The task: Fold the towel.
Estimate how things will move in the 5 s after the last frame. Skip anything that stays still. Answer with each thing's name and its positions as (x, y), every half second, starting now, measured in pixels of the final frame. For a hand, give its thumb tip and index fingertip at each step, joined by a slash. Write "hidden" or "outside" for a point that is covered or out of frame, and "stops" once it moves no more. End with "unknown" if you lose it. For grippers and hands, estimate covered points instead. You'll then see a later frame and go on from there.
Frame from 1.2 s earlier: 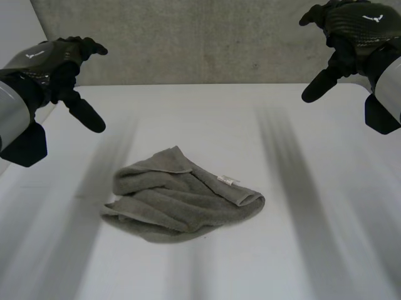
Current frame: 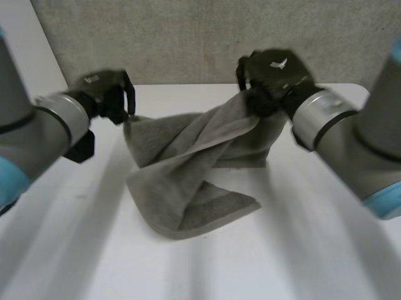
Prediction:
grey towel: (200, 161) (257, 162) (252, 177) (251, 182) (212, 181) (197, 186) (200, 190) (196, 189) (199, 181) (207, 169) (207, 170)
left robot hand: (123, 119)/(132, 113) (125, 108)/(136, 93) (192, 202)/(201, 156) (202, 201)/(209, 174) (161, 167)/(167, 151) (127, 160)/(134, 126) (125, 202)/(134, 154) (128, 241)/(140, 194) (141, 240)/(153, 199) (139, 206)/(148, 174) (122, 193)/(131, 168)
right robot hand: (252, 106)/(243, 91) (275, 98)/(266, 85) (283, 134)/(271, 119) (286, 152)/(273, 136) (249, 183)/(231, 152) (268, 208)/(245, 164) (293, 222)/(272, 188) (289, 213)/(273, 191) (301, 172)/(291, 156) (308, 155)/(299, 141) (311, 172)/(298, 158)

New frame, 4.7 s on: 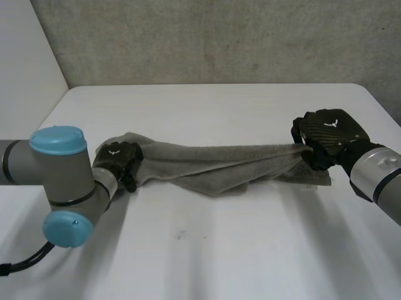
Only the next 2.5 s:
grey towel: (210, 165) (205, 174) (201, 143) (202, 83) (204, 130) (209, 184)
left robot hand: (132, 189)/(140, 160) (115, 195)/(124, 174) (107, 150)/(115, 133) (115, 83)/(119, 71) (114, 159)/(123, 145) (105, 219)/(117, 201)
right robot hand: (307, 157)/(298, 143) (314, 182)/(298, 167) (322, 124)/(306, 110) (319, 52)/(307, 33) (309, 159)/(290, 136) (321, 207)/(300, 189)

